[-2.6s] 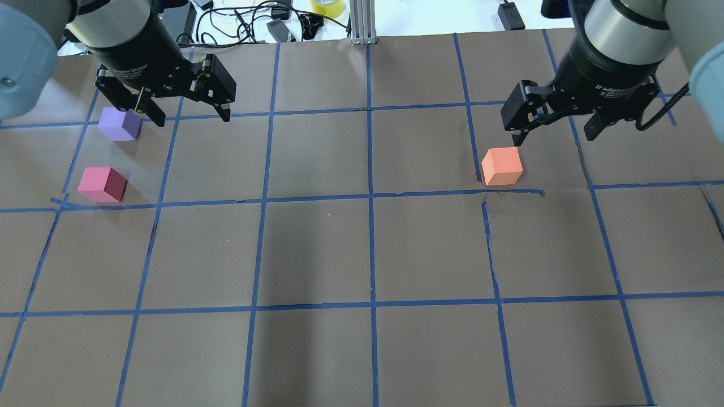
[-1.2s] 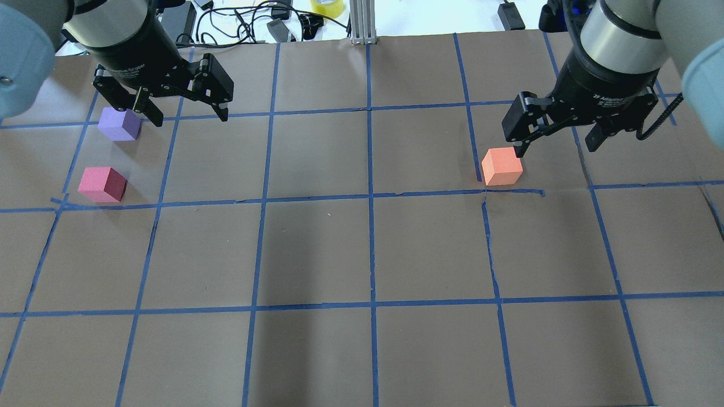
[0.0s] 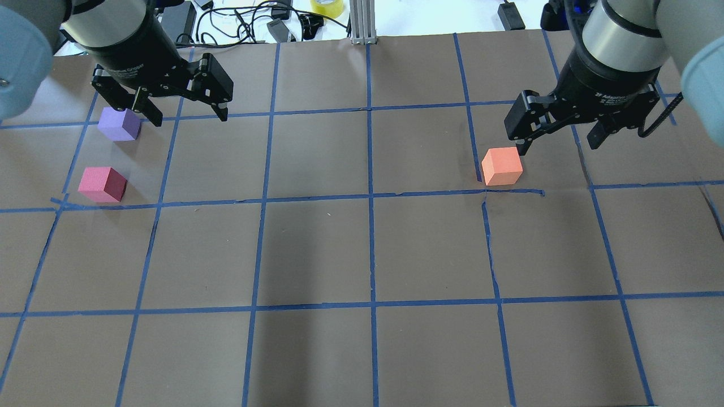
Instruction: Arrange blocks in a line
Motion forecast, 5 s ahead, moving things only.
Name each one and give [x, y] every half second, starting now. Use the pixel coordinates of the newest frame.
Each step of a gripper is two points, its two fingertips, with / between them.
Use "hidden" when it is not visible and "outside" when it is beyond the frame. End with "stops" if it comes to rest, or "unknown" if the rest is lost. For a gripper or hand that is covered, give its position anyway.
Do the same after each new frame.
orange block: [502, 166] [502, 166] [502, 166] [502, 166] [502, 166] [502, 165] [493, 150] [452, 142] [396, 137] [359, 132] [353, 133]
robot's right gripper: [530, 149]/[597, 142] [523, 147]/[585, 140] [498, 139]/[549, 134] [486, 145]/[529, 139] [485, 156]/[525, 152] [488, 161]/[517, 158] [487, 145]/[512, 143] [437, 137]/[462, 137] [380, 129]/[403, 130] [349, 124]/[371, 126] [345, 125]/[366, 127]

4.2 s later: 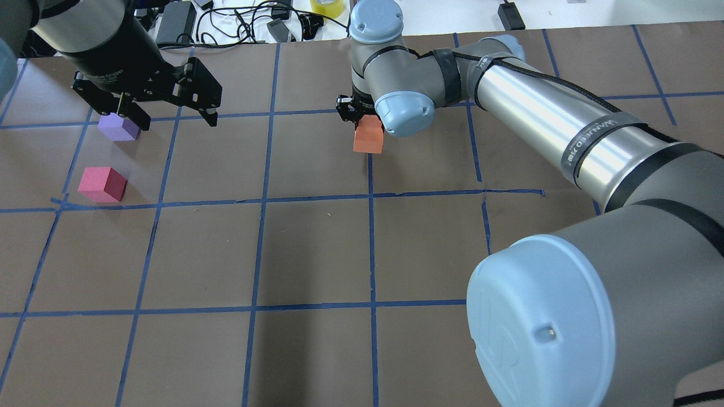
orange block: [369, 135] [353, 132] [353, 133] [354, 134] [355, 135] [355, 135] [355, 135] [355, 135] [354, 135] [352, 132] [299, 117]
robot's left gripper: [152, 126]/[213, 121] [152, 127]/[214, 122] [154, 129]/[215, 124] [154, 132]/[215, 127] [156, 133]/[216, 127] [179, 117]/[233, 112] [243, 108]/[287, 104] [303, 120]/[342, 120] [332, 130]/[368, 130] [342, 130]/[367, 130] [297, 115]/[319, 112]
robot's right gripper: [361, 127]/[383, 129] [344, 123]/[366, 126] [345, 126]/[366, 129] [344, 126]/[368, 129] [338, 116]/[376, 121] [384, 88]/[429, 90] [470, 76]/[521, 72] [515, 91]/[566, 85] [527, 94]/[578, 85] stops

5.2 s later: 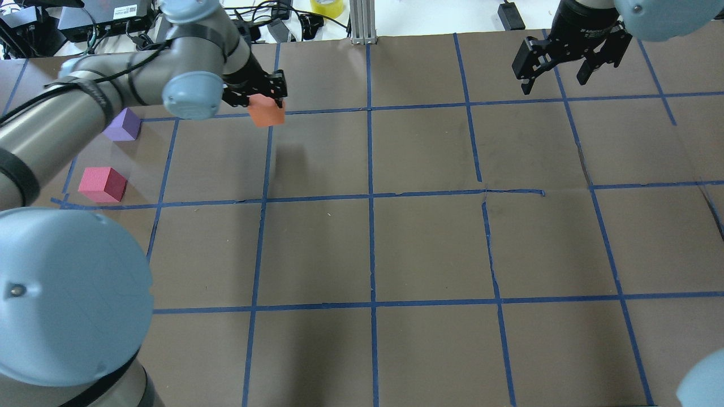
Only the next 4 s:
orange block: [267, 109] [201, 104] [134, 119] [95, 134] [102, 142] [111, 151] stops
robot's left gripper: [254, 108]/[276, 103] [167, 107]/[189, 104] [101, 120]/[123, 120] [86, 132]/[106, 133] [96, 143]/[116, 142] [106, 153]/[125, 151] [106, 155]/[127, 154] [83, 140]/[119, 140] [95, 106]/[142, 107]
robot's right gripper: [527, 90]/[579, 81] [528, 91]/[579, 83] [527, 90]/[578, 82] [522, 92]/[574, 84] [524, 97]/[576, 89] [518, 100]/[570, 93] stops

